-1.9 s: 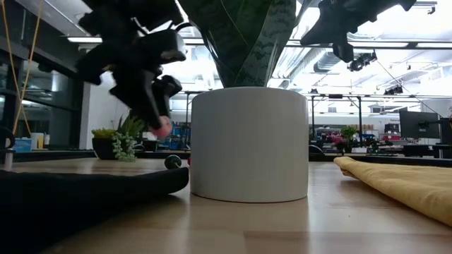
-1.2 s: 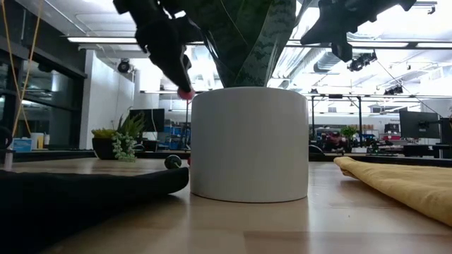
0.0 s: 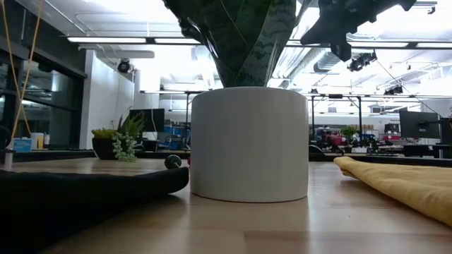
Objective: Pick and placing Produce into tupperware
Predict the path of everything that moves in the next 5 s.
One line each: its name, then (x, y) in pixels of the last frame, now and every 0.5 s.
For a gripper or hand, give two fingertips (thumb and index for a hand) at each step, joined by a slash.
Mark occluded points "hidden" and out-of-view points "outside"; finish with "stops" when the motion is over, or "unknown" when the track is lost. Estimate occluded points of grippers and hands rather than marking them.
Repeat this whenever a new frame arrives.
human hand: outside outside outside outside outside outside outside (97, 4)/(108, 10) (91, 13)/(100, 18) (73, 19)/(83, 25) (70, 25)/(79, 30)
robot's left gripper: (218, 50)/(220, 48) (225, 62)/(226, 59) (233, 63)/(234, 59) (246, 73)/(247, 68) (250, 83)/(251, 78) (256, 80)/(258, 76) (262, 94)/(264, 90) (260, 112)/(262, 108) (261, 114)/(263, 111) (259, 120)/(261, 118) (257, 123)/(259, 121)
robot's right gripper: (301, 43)/(301, 43) (301, 48)/(301, 48) (298, 46)/(298, 46) (295, 56)/(295, 56) (293, 75)/(293, 75) (296, 78)/(296, 78) stops

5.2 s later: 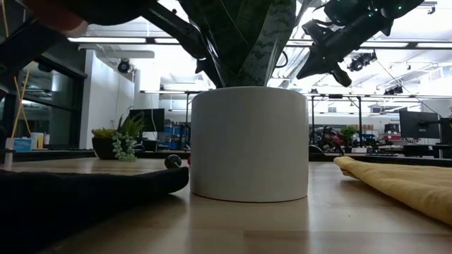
human hand: (72, 27)/(81, 32) (82, 36)/(90, 41) (72, 31)/(81, 36) outside outside outside outside outside outside outside outside
robot's left gripper: (257, 122)/(259, 121) (258, 122)/(260, 120) (257, 123)/(259, 121) (256, 124)/(258, 122) (252, 103)/(252, 100) (238, 95)/(238, 93) (223, 94)/(223, 94) (203, 63)/(203, 63) (188, 40)/(188, 40) (159, 33)/(159, 33) (151, 35)/(151, 35)
robot's right gripper: (297, 78)/(297, 78) (297, 78)/(297, 78) (297, 78)/(297, 78) (297, 78)/(297, 78) (297, 78)/(297, 78) (297, 77)/(297, 77) (295, 75)/(295, 75) (294, 73)/(294, 73) (290, 59)/(290, 59) (286, 47)/(287, 53) (283, 37)/(283, 44)

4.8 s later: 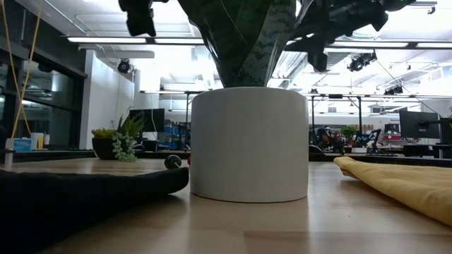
robot's left gripper: (153, 35)/(153, 35) (153, 34)/(153, 34) (149, 37)/(149, 37) (143, 45)/(143, 45) (132, 54)/(132, 54) (132, 53)/(132, 53) (127, 52)/(127, 52) (123, 54)/(123, 54) stops
robot's right gripper: (283, 41)/(283, 49) (287, 37)/(287, 44) (296, 57)/(297, 62) (284, 68)/(284, 73) (277, 86)/(277, 90) (268, 87)/(266, 96) (246, 105)/(251, 119) (249, 108)/(254, 123) (254, 100)/(258, 112) (257, 96)/(258, 106) (254, 108)/(253, 115)

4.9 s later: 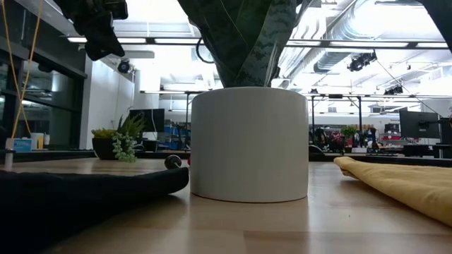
robot's right gripper: (253, 107)/(252, 114) (254, 111)/(251, 118) (250, 115)/(246, 124) (249, 121)/(244, 130) (250, 133)/(245, 142) (251, 142)/(247, 150) (254, 152)/(251, 159) (255, 156)/(253, 162) stops

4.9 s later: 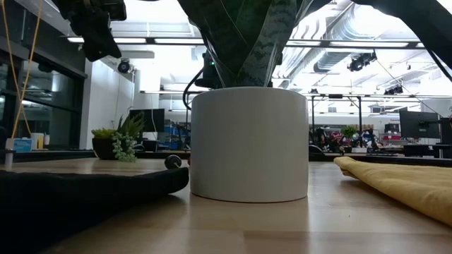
robot's right gripper: (255, 157)/(252, 162) (255, 157)/(252, 161) (255, 158)/(253, 161) (252, 150)/(250, 154) (253, 138)/(251, 143) (252, 127)/(251, 134) (248, 113)/(247, 121) (245, 101)/(245, 109) (236, 76)/(238, 86) (238, 62)/(242, 73) (244, 69)/(249, 78)

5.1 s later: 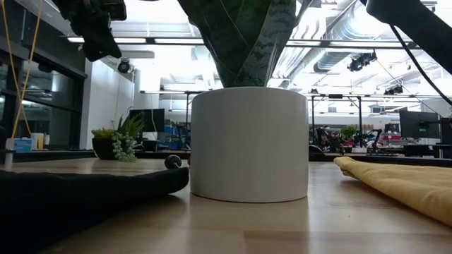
robot's right gripper: (245, 70)/(250, 79) (253, 79)/(260, 86) (261, 84)/(269, 91) (266, 87)/(273, 93) (268, 88)/(275, 94) (271, 99)/(278, 103) (267, 108)/(274, 113) (266, 120)/(273, 124) (263, 124)/(270, 128) stops

